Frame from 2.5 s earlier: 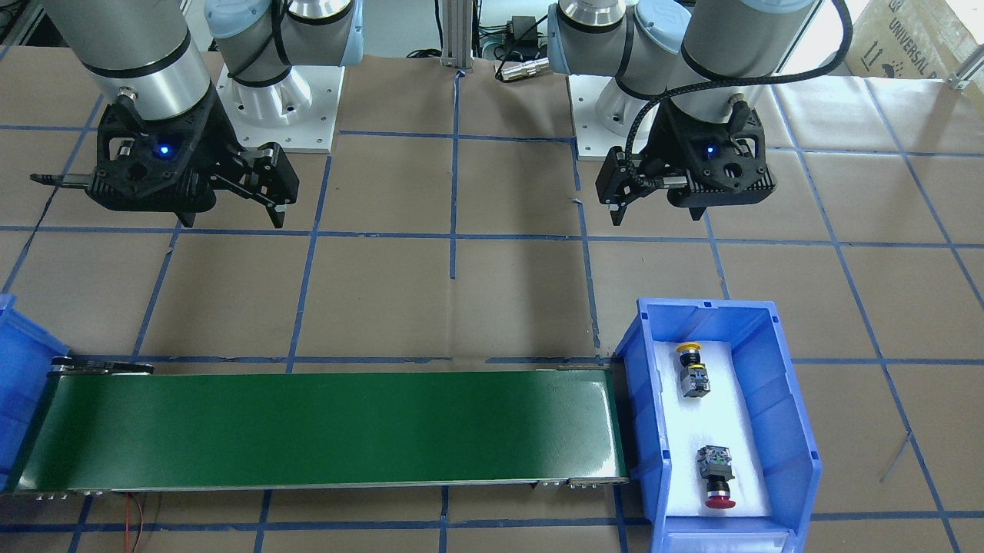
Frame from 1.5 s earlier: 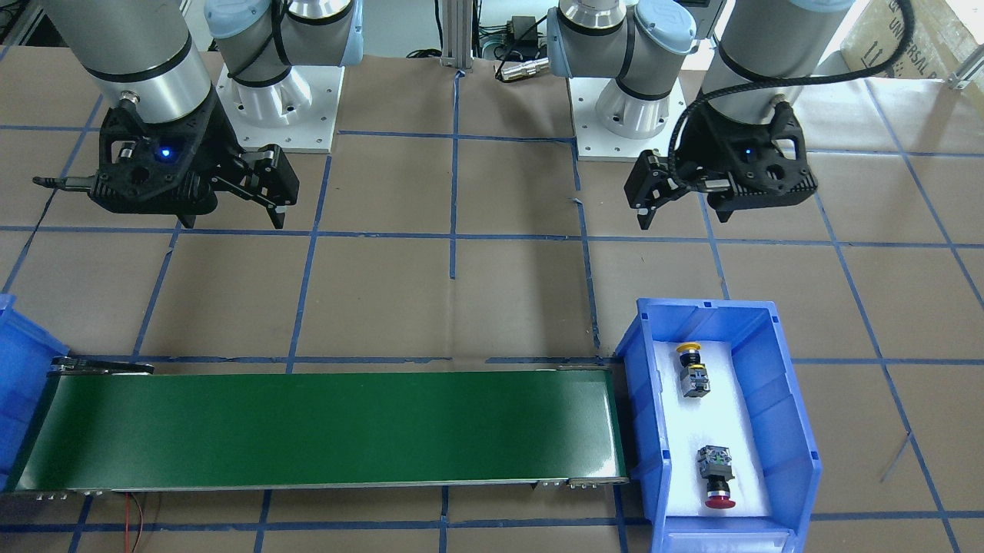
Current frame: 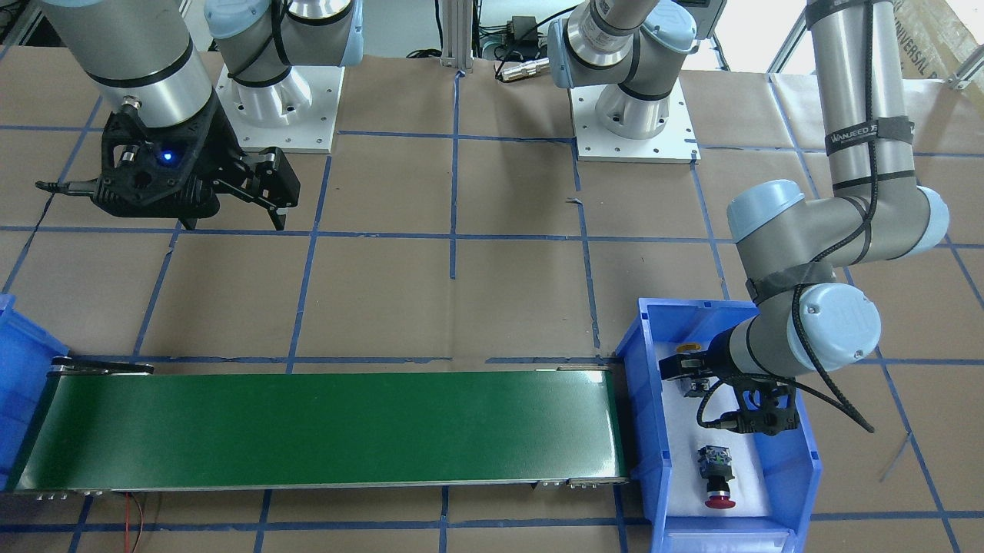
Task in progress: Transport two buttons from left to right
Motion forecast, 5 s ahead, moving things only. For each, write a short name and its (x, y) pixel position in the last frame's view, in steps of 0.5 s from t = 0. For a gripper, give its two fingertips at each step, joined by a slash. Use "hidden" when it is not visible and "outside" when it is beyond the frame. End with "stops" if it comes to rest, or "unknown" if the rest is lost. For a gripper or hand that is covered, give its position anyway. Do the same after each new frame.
yellow-capped push button: (693, 370) (693, 370) (695, 368) (721, 346) (593, 386) hidden hidden (533, 410) (525, 410) (516, 410) (507, 410)
robot's left gripper: (718, 370)/(664, 373) (702, 372)/(664, 374) (702, 374)/(682, 375) (722, 349)/(699, 349) (607, 389)/(583, 388) (553, 409)/(531, 408) (554, 412)/(520, 410) (597, 396)/(531, 392) (714, 405)/(646, 400) (760, 461)/(697, 462) (739, 475)/(679, 475)

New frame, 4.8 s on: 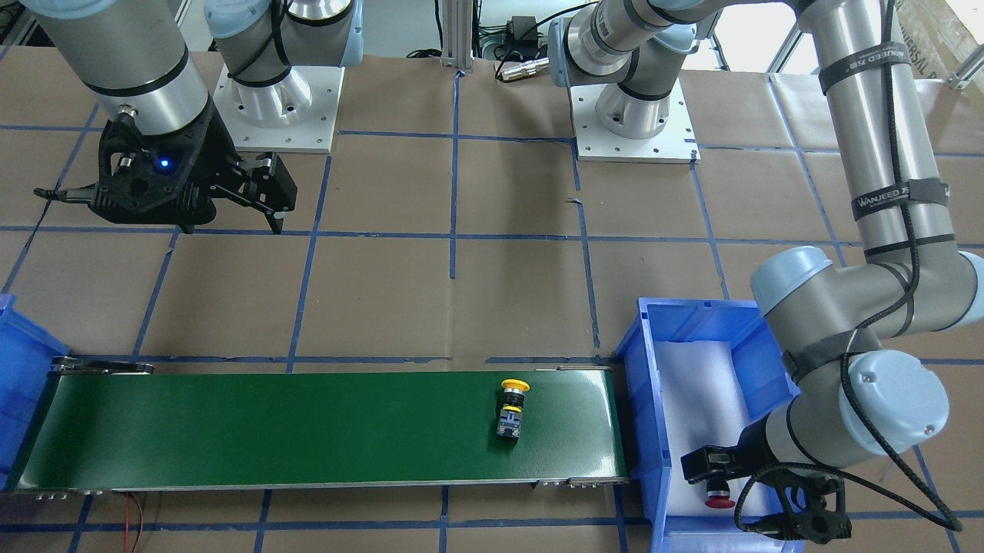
yellow-capped push button: (510, 410) (502, 410) (494, 410) (486, 410) (478, 410) (469, 410) (461, 411) (453, 411) (445, 412) (437, 412) (428, 412)
red-capped push button: (716, 476) (716, 477) (715, 477) (702, 462) (677, 431) (652, 401) (629, 405) (605, 418) (583, 430) (577, 428) (569, 427)
robot's left gripper: (748, 475)/(687, 476) (729, 468)/(673, 469) (725, 466)/(680, 466) (725, 464)/(700, 464) (749, 387)/(720, 386) (682, 370)/(652, 368) (614, 400)/(586, 398) (597, 417)/(572, 414) (613, 413)/(567, 409) (661, 301)/(588, 294) (680, 230)/(609, 226)

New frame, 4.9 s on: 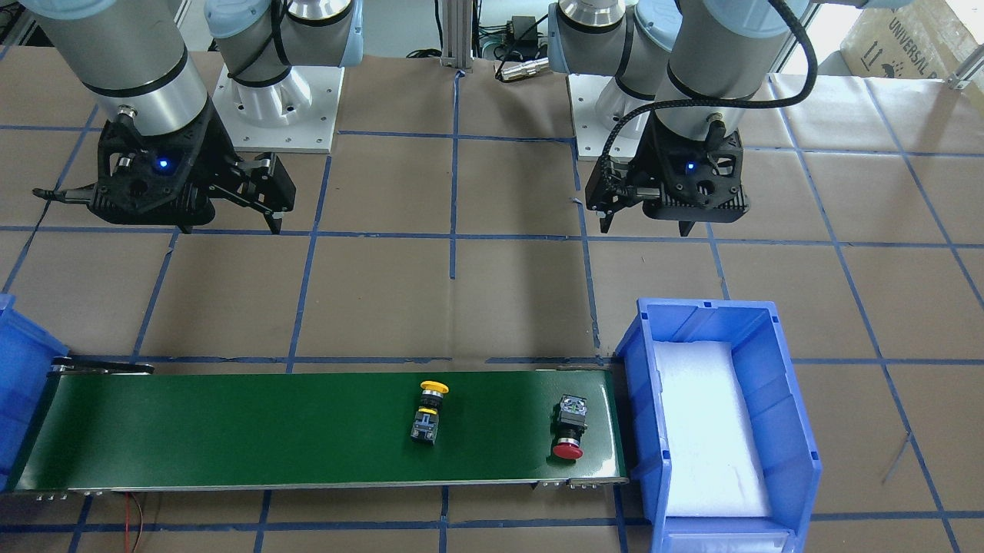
yellow-capped push button: (429, 412) (421, 412) (412, 413) (403, 413) (394, 413) (386, 413) (378, 413) (369, 413) (361, 413) (352, 414) (341, 415)
red-capped push button: (570, 427) (562, 427) (554, 427) (545, 428) (537, 429) (528, 429) (519, 429) (511, 429) (504, 429) (495, 429) (484, 429)
robot's left gripper: (677, 233)/(606, 228) (690, 221)/(617, 216) (689, 213)/(617, 209) stops

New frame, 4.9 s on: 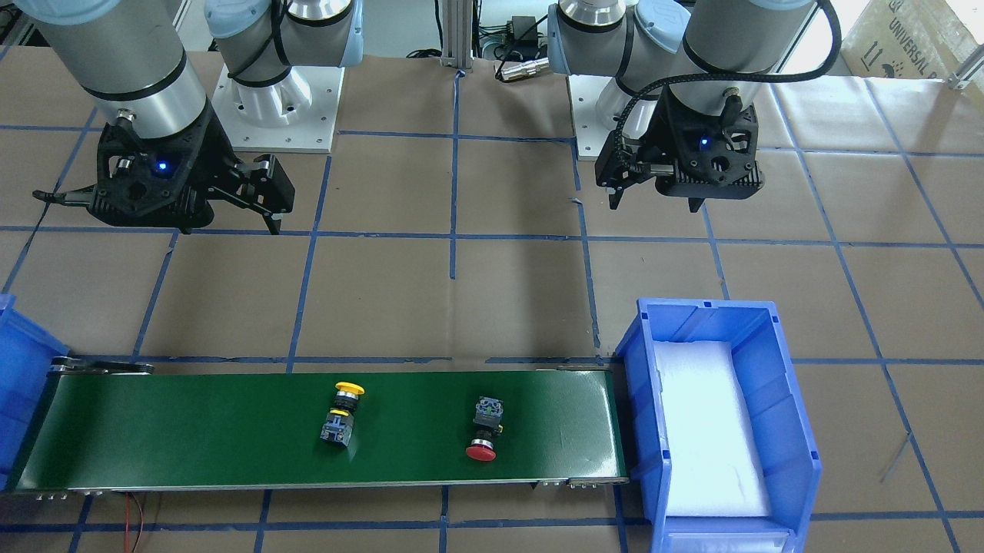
yellow-capped push button: (341, 415) (336, 415) (328, 415) (315, 415) (304, 415) (294, 415) (280, 414) (266, 413) (206, 413) (160, 413) hidden
red-capped push button: (484, 429) (479, 429) (471, 429) (458, 430) (447, 430) (439, 430) (428, 430) (418, 430) (409, 431) (399, 432) (388, 432)
robot's right gripper: (274, 219)/(193, 216) (269, 228)/(186, 227) (267, 247)/(184, 247) (264, 269)/(182, 268) (249, 327)/(170, 324) (272, 398)/(199, 392) (297, 419)/(232, 409) (277, 416)/(244, 410) (215, 413)/(189, 410) (12, 397)/outside outside

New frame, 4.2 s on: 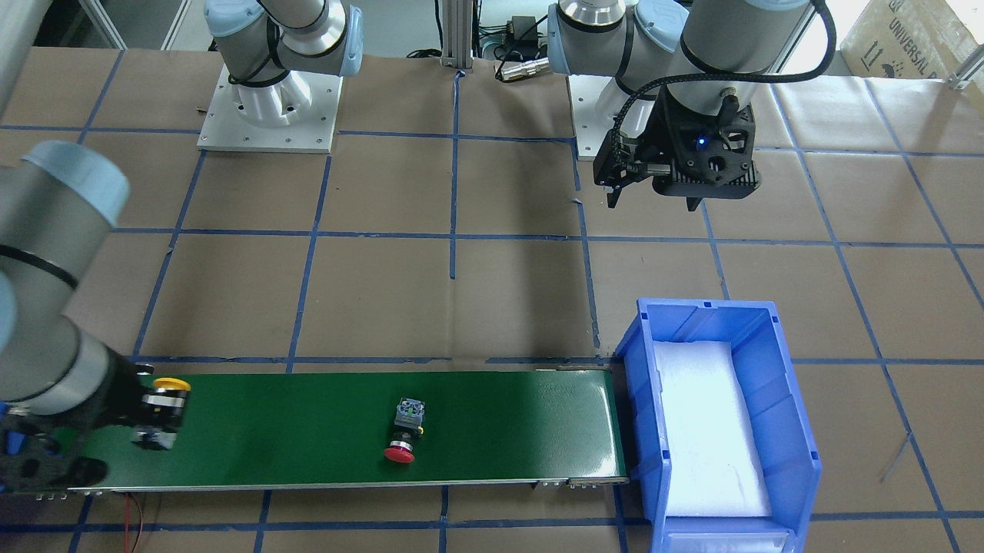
red-capped push button: (404, 432) (394, 432) (383, 432) (374, 432) (365, 432) (356, 432) (347, 432) (336, 432) (327, 433) (317, 433) (307, 434)
robot's right gripper: (119, 410)/(91, 409) outside outside outside outside outside outside outside (141, 387)/(50, 404) (243, 368)/(166, 378) (290, 379)/(217, 381)

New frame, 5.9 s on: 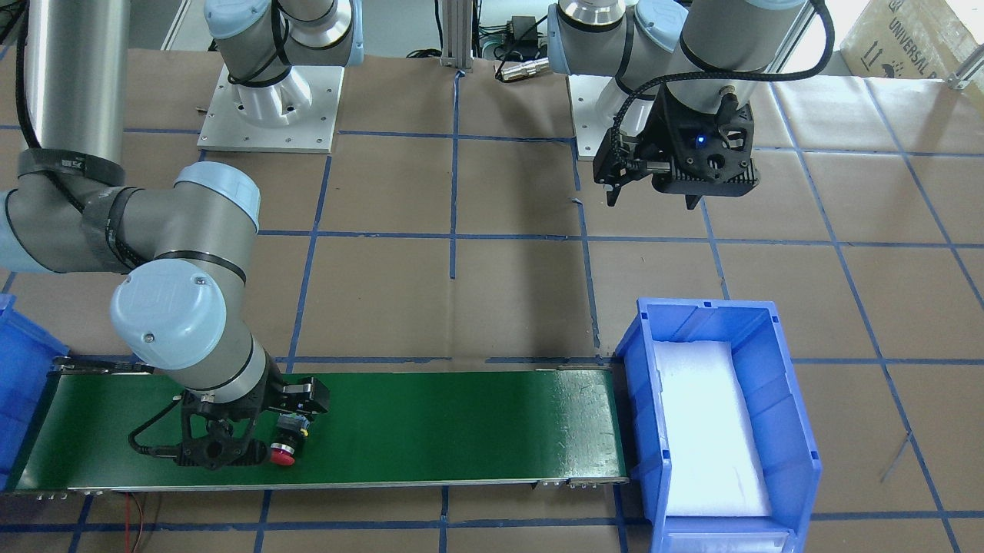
red-capped push button: (289, 435) (276, 437) (264, 440) (251, 442) hidden hidden hidden hidden hidden hidden hidden
robot's right gripper: (304, 405)/(235, 404) (306, 406)/(242, 405) (292, 409)/(259, 408) (266, 411)/(235, 410) (127, 396)/(91, 395) outside outside outside outside outside outside

